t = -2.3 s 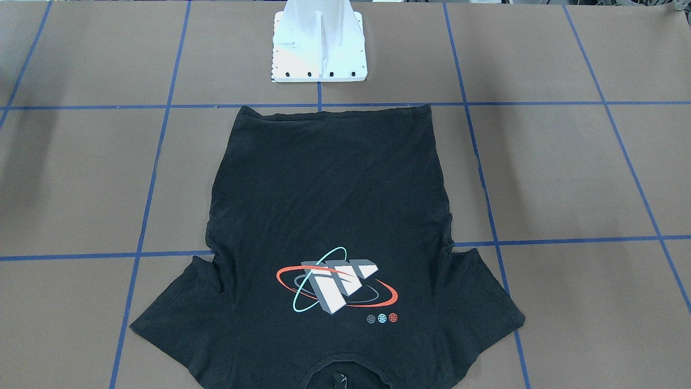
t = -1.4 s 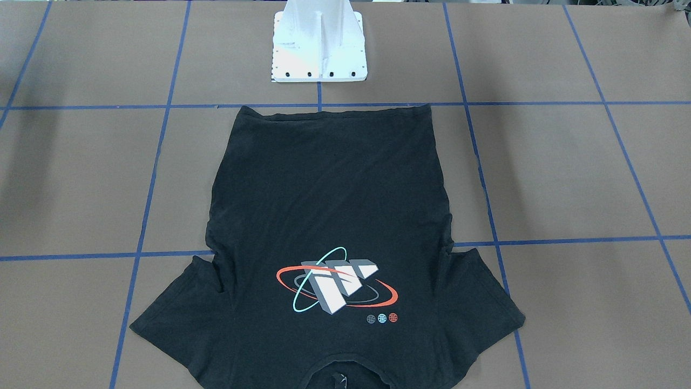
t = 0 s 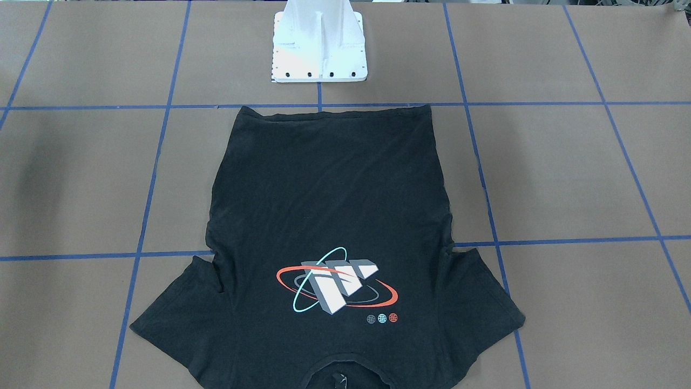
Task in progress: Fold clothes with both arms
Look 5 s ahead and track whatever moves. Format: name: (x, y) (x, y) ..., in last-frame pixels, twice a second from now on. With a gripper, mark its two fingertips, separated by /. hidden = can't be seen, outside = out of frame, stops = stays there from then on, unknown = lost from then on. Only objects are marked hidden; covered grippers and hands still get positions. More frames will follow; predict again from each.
robot's left gripper: outside outside/(642, 215) (690, 243)/(636, 214) (687, 242)/(634, 214) (684, 242)/(631, 214) stops
robot's right gripper: outside (60, 277)/(3, 291) (134, 308)/(88, 316) (160, 324)/(120, 329) (155, 323)/(120, 327) (148, 324)/(129, 327) (145, 325)/(141, 325) (159, 325)/(158, 325) (229, 320)/(228, 320) (268, 320)/(267, 320) (290, 314)/(290, 313)

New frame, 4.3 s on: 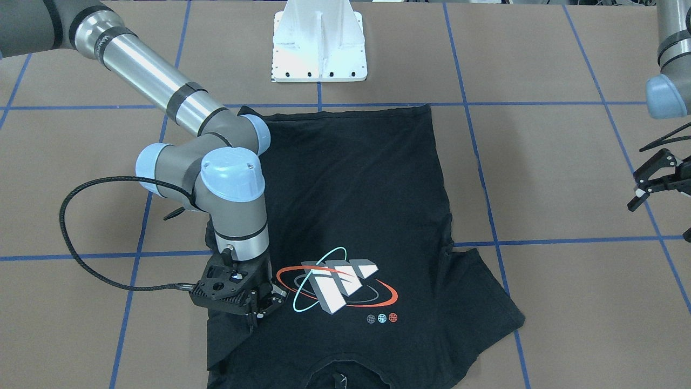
robot's left gripper: (683, 238)/(631, 210) (682, 238)/(630, 210) (682, 239)/(630, 211) (669, 260)/(615, 239) (594, 288)/(547, 275) (554, 311)/(513, 308) (546, 324)/(508, 325) (533, 330)/(506, 331) (536, 328)/(508, 327) (535, 325)/(512, 324) (534, 324)/(512, 323)
robot's right gripper: (256, 321)/(256, 321) (283, 317)/(283, 317) (294, 313)/(288, 312) (289, 306)/(245, 300) (191, 275)/(139, 277) (63, 254)/(8, 262) (5, 234)/outside stops

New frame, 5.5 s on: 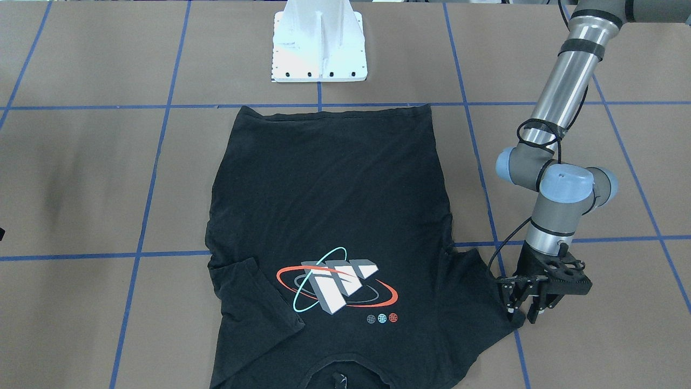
robot's left gripper: (529, 322)/(510, 321) (521, 321)/(514, 321) (513, 314)/(512, 314) (501, 311)/(500, 311) (455, 311)/(454, 311) (410, 303)/(409, 303) (407, 304)/(404, 305) (430, 275)/(387, 272) (457, 184)/(414, 169) (447, 141)/(409, 126) (431, 119)/(397, 111)
robot's right gripper: (3, 237)/outside (3, 238)/outside (4, 238)/outside (5, 239)/outside (5, 239)/outside (5, 240)/outside (9, 241)/outside (23, 236)/outside (77, 191)/(31, 198) (146, 126)/(106, 130) (190, 101)/(153, 103)

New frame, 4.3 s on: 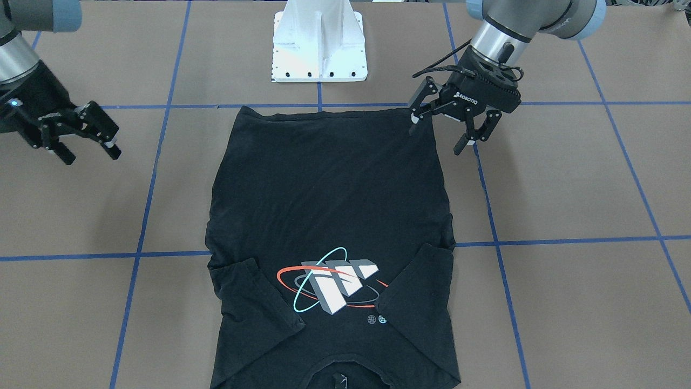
robot's left gripper: (453, 154)/(412, 137) (434, 127)/(398, 117) (433, 115)/(399, 107) (427, 104)/(396, 97) (432, 105)/(403, 100) (431, 108)/(405, 105) (431, 110)/(407, 107) (423, 112)/(413, 111) (417, 111)/(417, 111) stops
robot's right gripper: (117, 158)/(75, 163) (173, 107)/(135, 109) (203, 97)/(167, 100) (205, 106)/(169, 108) (205, 106)/(169, 109) (205, 106)/(170, 109) (206, 107)/(170, 109) (207, 107)/(172, 110) (227, 113)/(192, 116) (253, 111)/(220, 110) (259, 110)/(230, 109)

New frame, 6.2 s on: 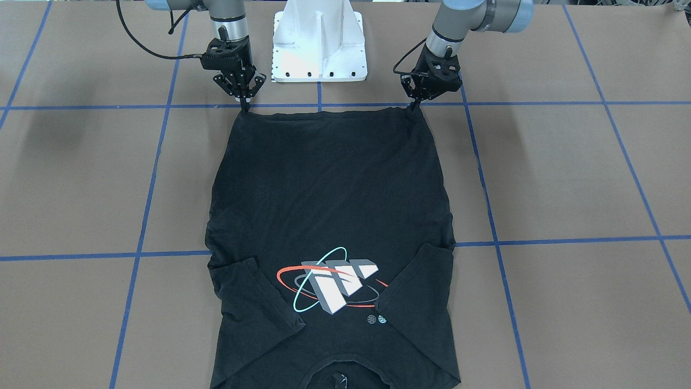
black printed T-shirt: (334, 255) (332, 248) (331, 241) (330, 214) (330, 181) (331, 192) (333, 219) (333, 226) (334, 230) (336, 234) (335, 238)
robot's left gripper: (413, 110)/(412, 110) (410, 102)/(409, 102) (410, 76)/(410, 75) (411, 35)/(411, 35) (410, 4)/(410, 4) (420, 83)/(419, 83) (449, 144)/(448, 144) (444, 202)/(443, 202) (438, 249)/(437, 249) (442, 277)/(441, 277) (453, 291)/(442, 290)
robot's right gripper: (247, 111)/(246, 111) (245, 112)/(245, 112) (230, 96)/(230, 96) (229, 34)/(228, 34) (225, 13)/(225, 13) (225, 89)/(225, 89) (203, 151)/(203, 150) (205, 209)/(205, 209) (220, 261)/(220, 261) (214, 292)/(213, 292) (221, 312)/(209, 308)

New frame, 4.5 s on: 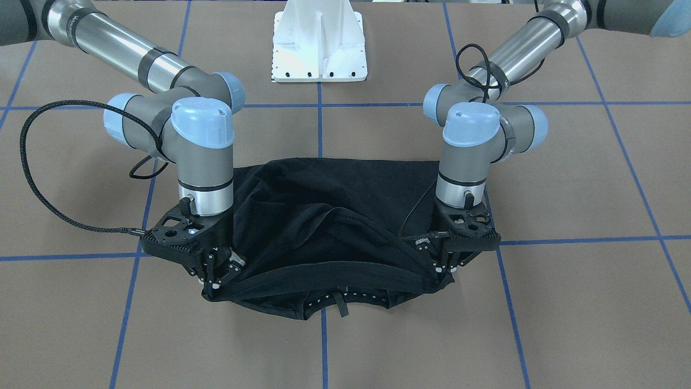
black printed T-shirt: (336, 234) (335, 238) (333, 242) (333, 245) (333, 245) (334, 247) (340, 250) (351, 262) (372, 286) (384, 300) (385, 300)
robot's left gripper: (442, 279)/(442, 279) (455, 291)/(442, 290) (491, 249)/(447, 238) (474, 209)/(437, 197) (450, 184)/(417, 173) (440, 181)/(422, 175) (436, 178)/(435, 178) (481, 235)/(480, 234) (517, 333)/(516, 333) (530, 366)/(511, 361) (560, 321)/(512, 304)
robot's right gripper: (213, 294)/(213, 294) (222, 313)/(208, 309) (232, 293)/(185, 286) (225, 259)/(178, 256) (227, 255)/(181, 253) (228, 255)/(182, 252) (238, 248)/(193, 247) (251, 240)/(207, 239) (261, 233)/(217, 232) (270, 227)/(227, 227) (304, 251)/(260, 246)

